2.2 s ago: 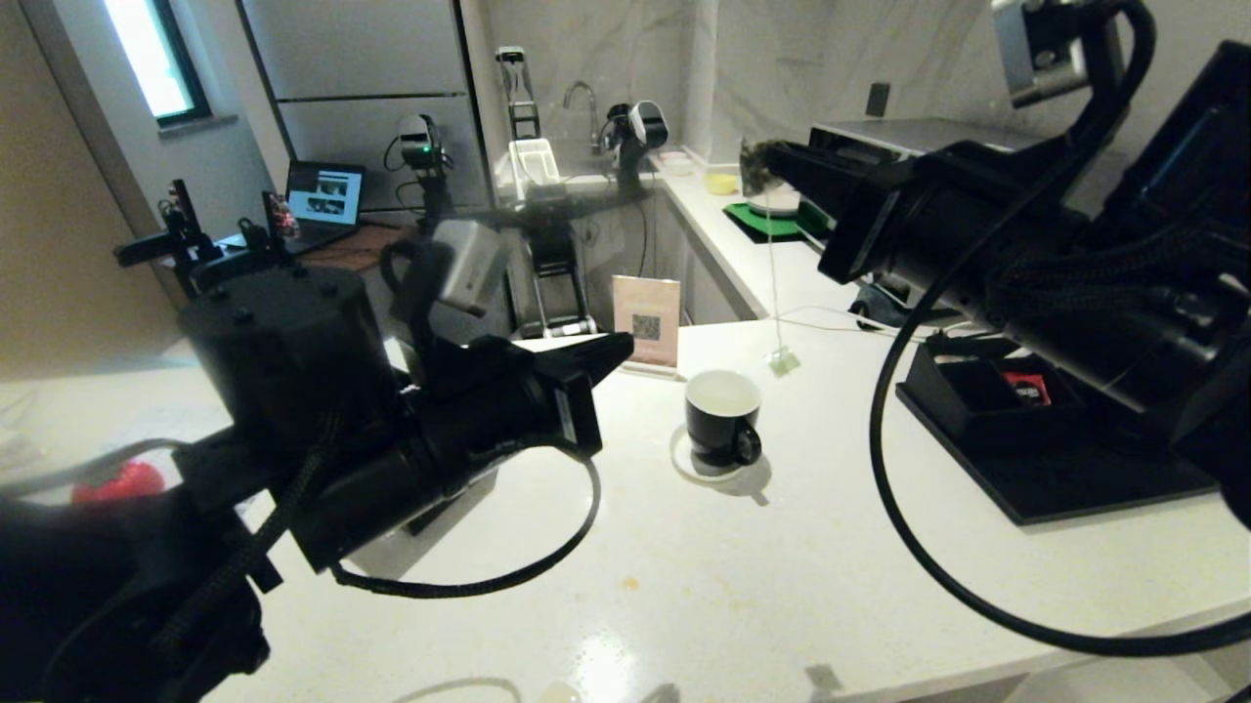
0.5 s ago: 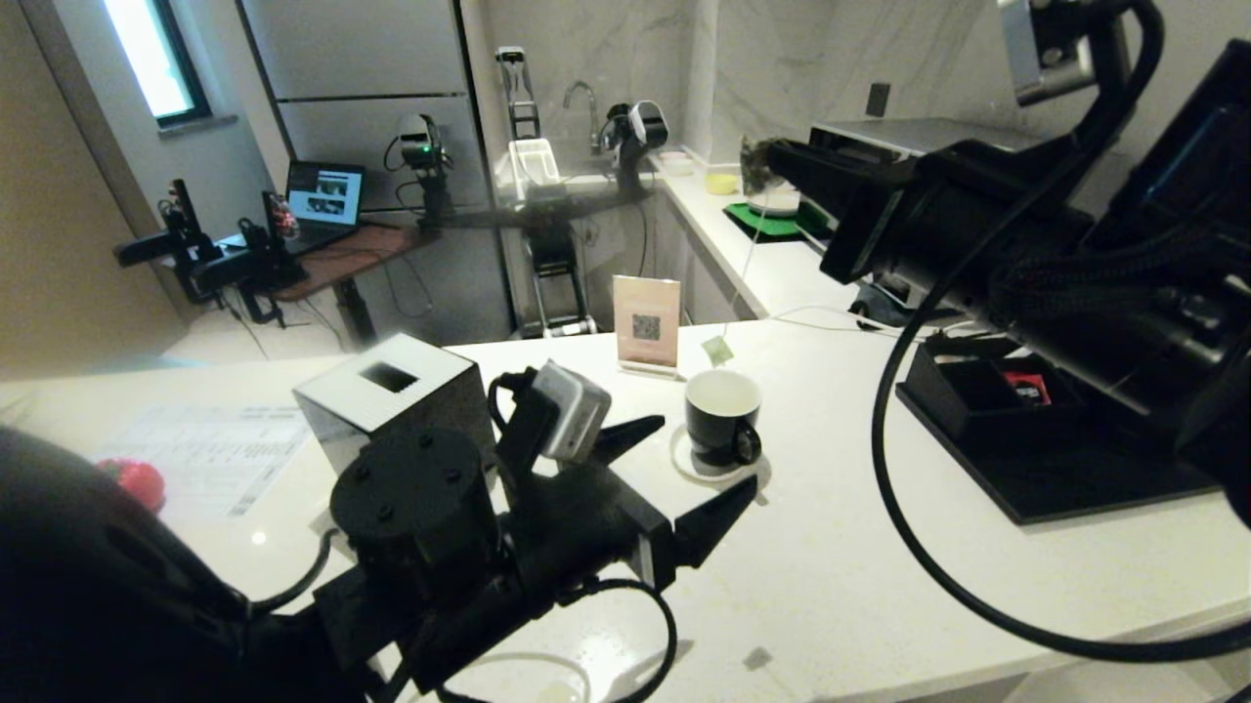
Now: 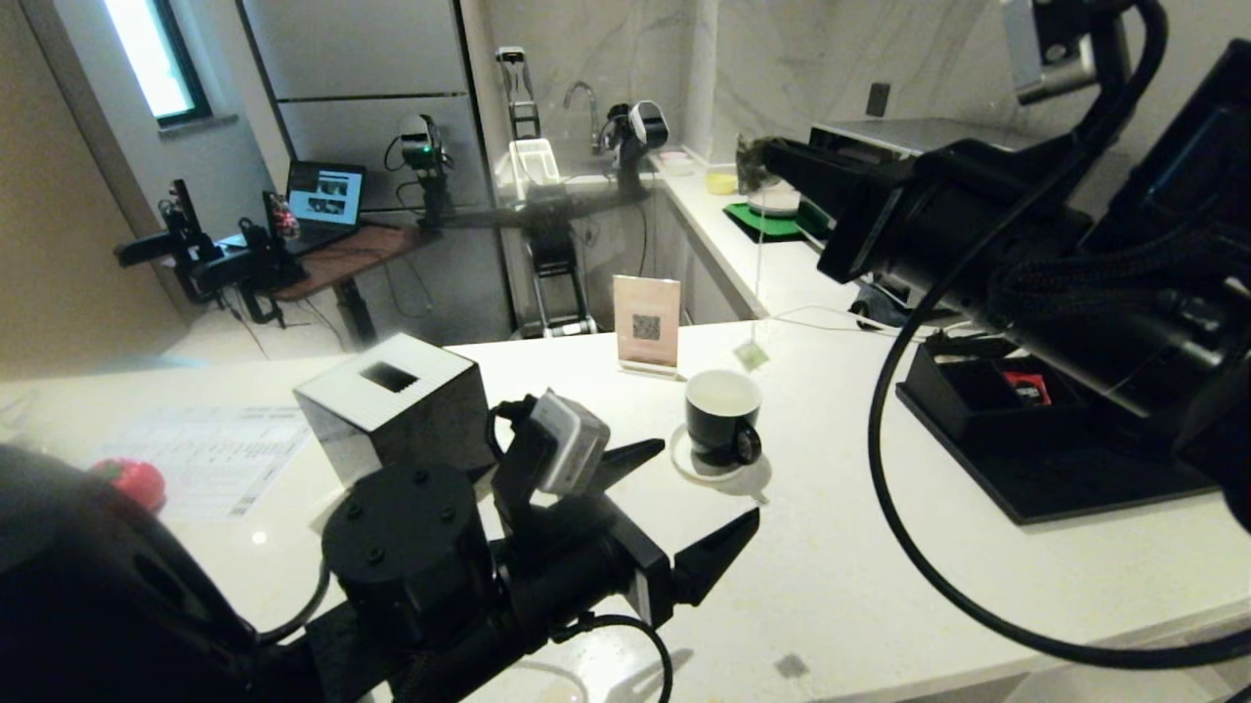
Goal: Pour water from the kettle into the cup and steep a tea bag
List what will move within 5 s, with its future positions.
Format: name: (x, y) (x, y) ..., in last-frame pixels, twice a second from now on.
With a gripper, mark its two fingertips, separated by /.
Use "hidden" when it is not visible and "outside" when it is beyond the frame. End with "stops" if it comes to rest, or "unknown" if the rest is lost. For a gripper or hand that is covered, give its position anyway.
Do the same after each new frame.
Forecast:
tea bag with string and tag: (754, 166) (729, 179) (698, 190) (680, 218) (674, 231) (673, 225) (672, 225) (673, 224) (676, 223) (676, 226) (679, 240)
robot's left gripper: (658, 448)/(758, 508) (661, 413)/(766, 471) (654, 396)/(761, 454) (650, 388)/(759, 446) (649, 389)/(758, 447) (644, 405)/(751, 467) (644, 404)/(752, 465) (645, 404)/(753, 466) (668, 415)/(722, 446) (692, 429)/(694, 430) (691, 430)/(693, 431)
robot's right gripper: (772, 150)/(775, 149) (746, 159)/(749, 158) (720, 170)/(723, 170) (699, 211)/(701, 211) (690, 214)/(693, 213) (692, 206)/(695, 206) (692, 206)/(695, 205) (692, 205)/(695, 205) (696, 205)/(699, 204) (695, 206)/(698, 205) (697, 219)/(699, 218)

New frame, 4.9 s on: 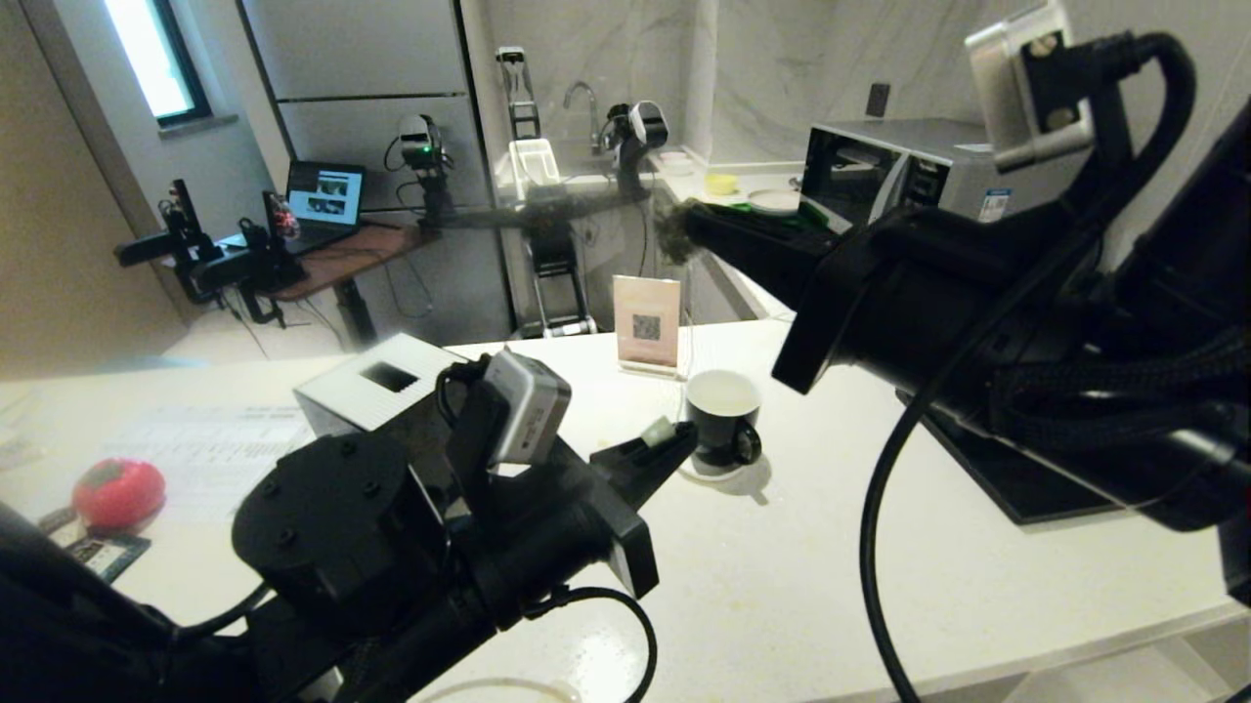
tea bag with string and tag: (676, 234) (704, 284) (740, 338) (748, 376) (741, 405) (701, 603) (684, 689) stops
robot's left gripper: (691, 430)/(694, 431) (687, 428)/(690, 429) (687, 426)/(689, 427) (686, 426)/(689, 427) (685, 429)/(688, 430) (684, 433)/(687, 435) (680, 440)/(683, 442) (680, 440)/(682, 442) (679, 442)/(682, 444) (675, 451)/(678, 452) (670, 457)/(672, 459)
robot's right gripper: (696, 214)/(698, 213) (716, 270)/(719, 269) (762, 327)/(764, 326) (768, 356)/(770, 355) (753, 368)/(789, 347) (749, 378)/(818, 338) (763, 359)/(845, 316) (776, 345)/(863, 303) (823, 317)/(920, 293) (847, 325)/(951, 308) (900, 337)/(944, 330)

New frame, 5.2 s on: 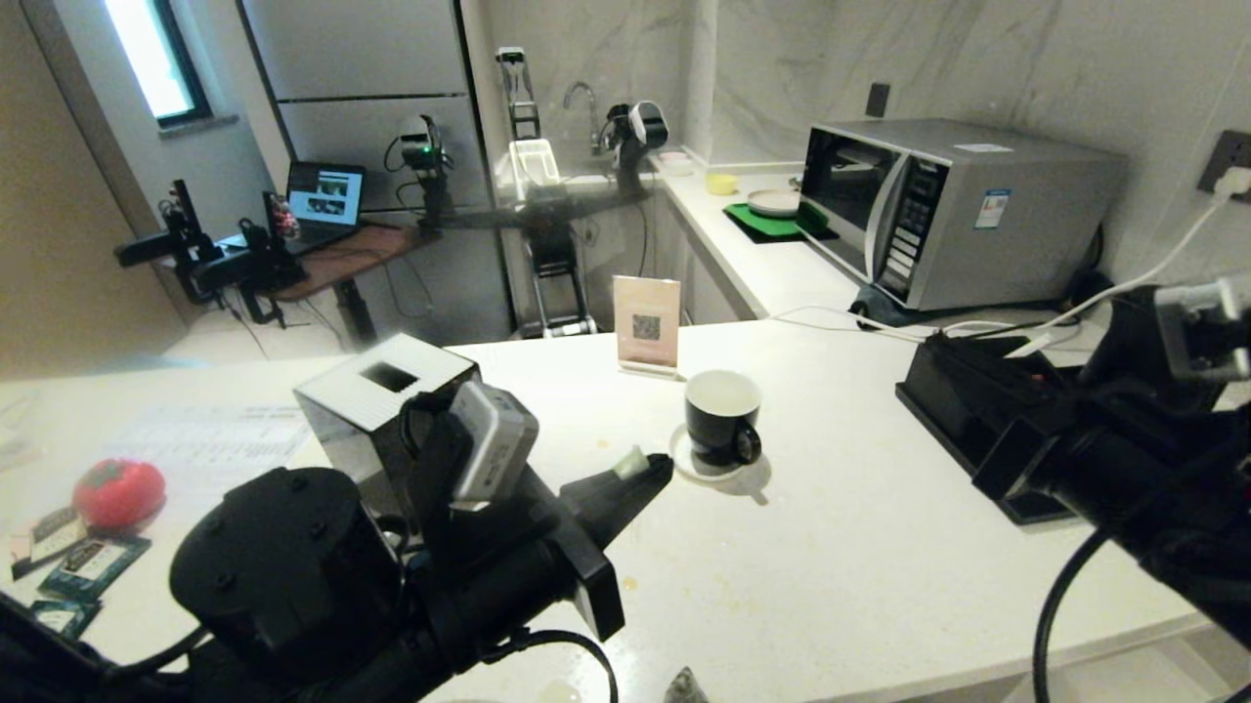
robot's left gripper: (666, 462)/(668, 464) (660, 468)/(663, 470) (659, 474)/(661, 475) (661, 481)/(663, 483) (681, 504)/(684, 506) (694, 513)/(696, 515) (694, 512)/(697, 514) (691, 510)/(694, 513) (689, 511)/(692, 513) (690, 512)/(693, 514) (678, 525)/(680, 527)
robot's right gripper: (940, 350)/(942, 350) (1008, 378)/(1011, 378) (1030, 406)/(1032, 406) (1153, 435)/(1156, 435) outside outside outside outside outside outside outside

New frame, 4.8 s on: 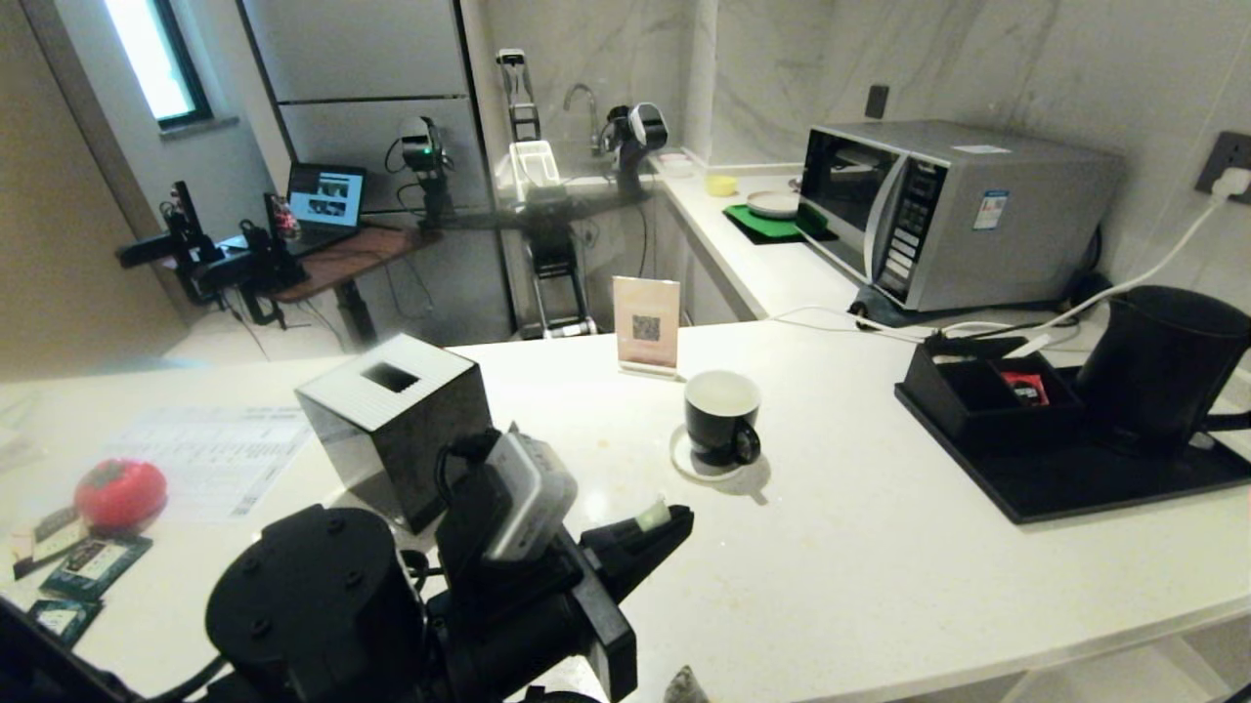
robot's left gripper: (687, 513)/(689, 515) (658, 529)/(660, 532) (592, 510)/(594, 511) (579, 524)/(585, 528) (560, 511)/(617, 549) (543, 501)/(618, 553) (555, 527)/(633, 603) (610, 563)/(689, 664) (648, 578)/(726, 684) (649, 594)/(726, 700) (649, 594)/(726, 701)

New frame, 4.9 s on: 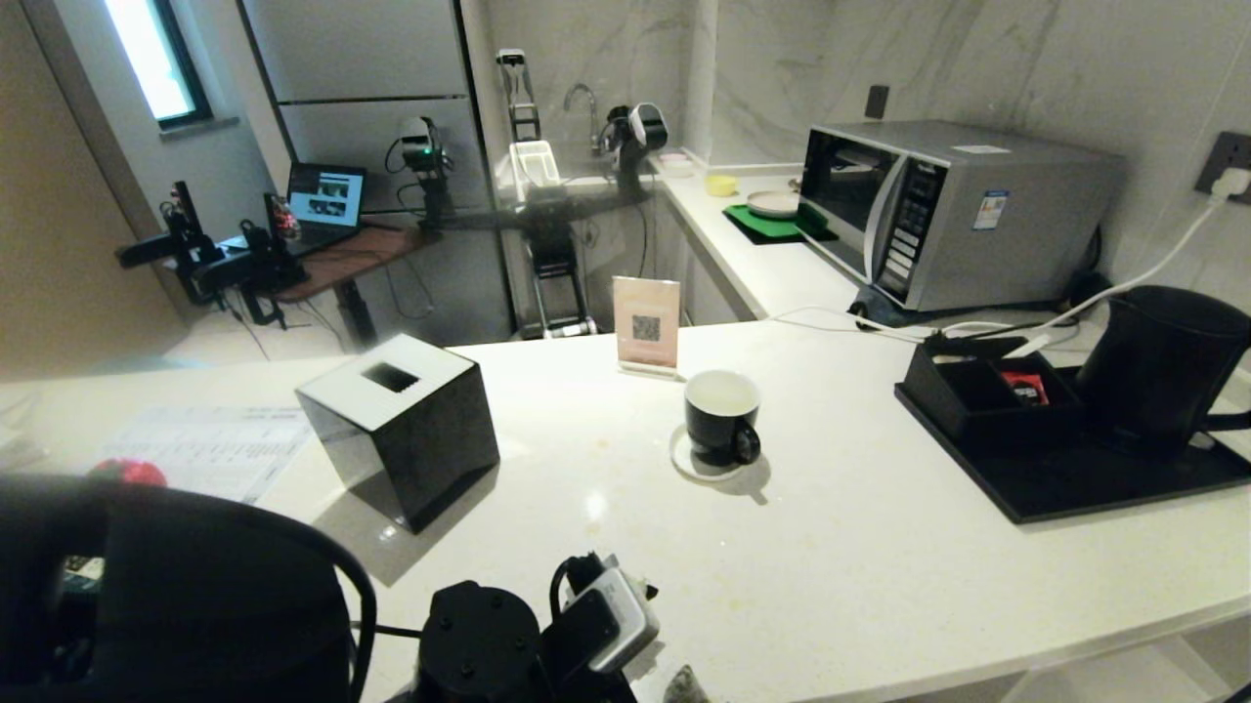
robot's left gripper: (649, 594)/(726, 700) (650, 595)/(726, 701) (654, 606)/outside (653, 609)/outside (657, 599)/outside (659, 580)/(737, 675) (659, 574)/(736, 667) (652, 566)/(729, 656) (643, 555)/(720, 642) (650, 562)/(724, 656) (651, 571)/(722, 669)

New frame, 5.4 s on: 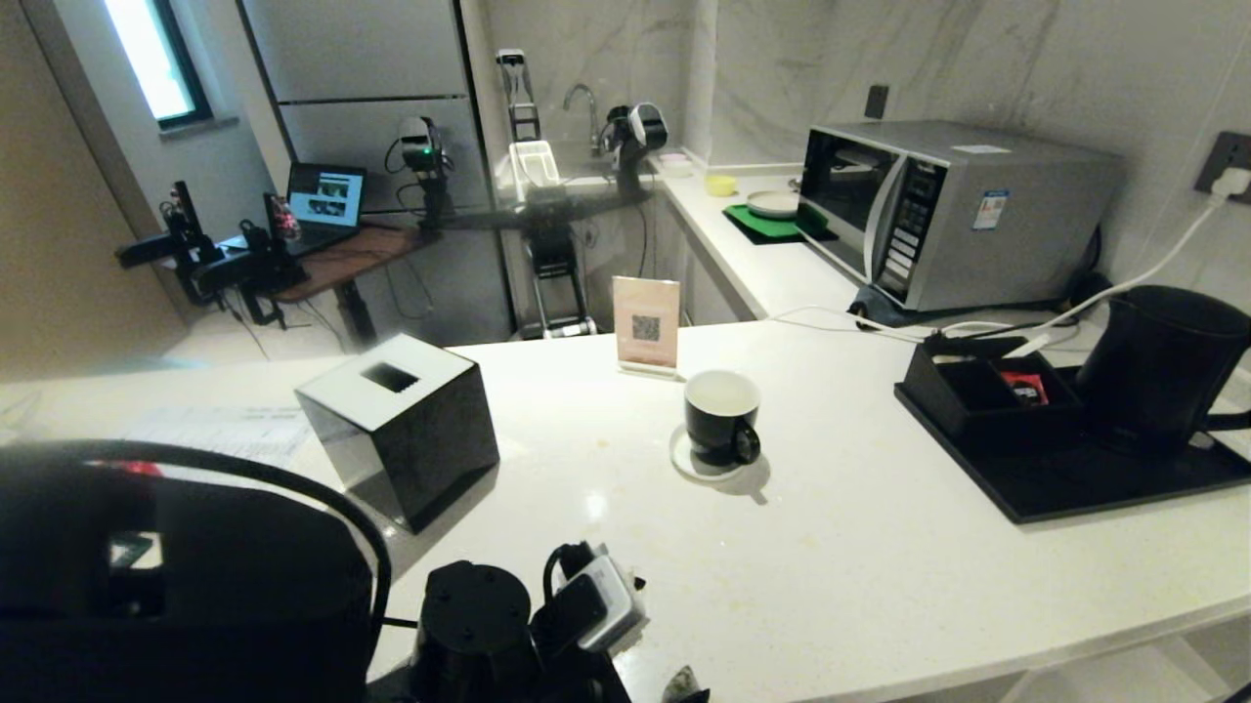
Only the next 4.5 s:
tea bag with string and tag: (684, 689) (684, 689) (684, 689) (683, 689) (680, 689) (679, 687) (677, 684) (669, 672) (661, 660) (639, 627)
robot's left gripper: (636, 585)/(705, 685) (623, 583)/(693, 687) (622, 612)/outside (638, 601)/outside (647, 595)/(715, 698) (645, 597)/(714, 698) (640, 601)/(707, 701) (632, 595)/(699, 692) (639, 604)/(685, 670) (658, 626)/(661, 630)

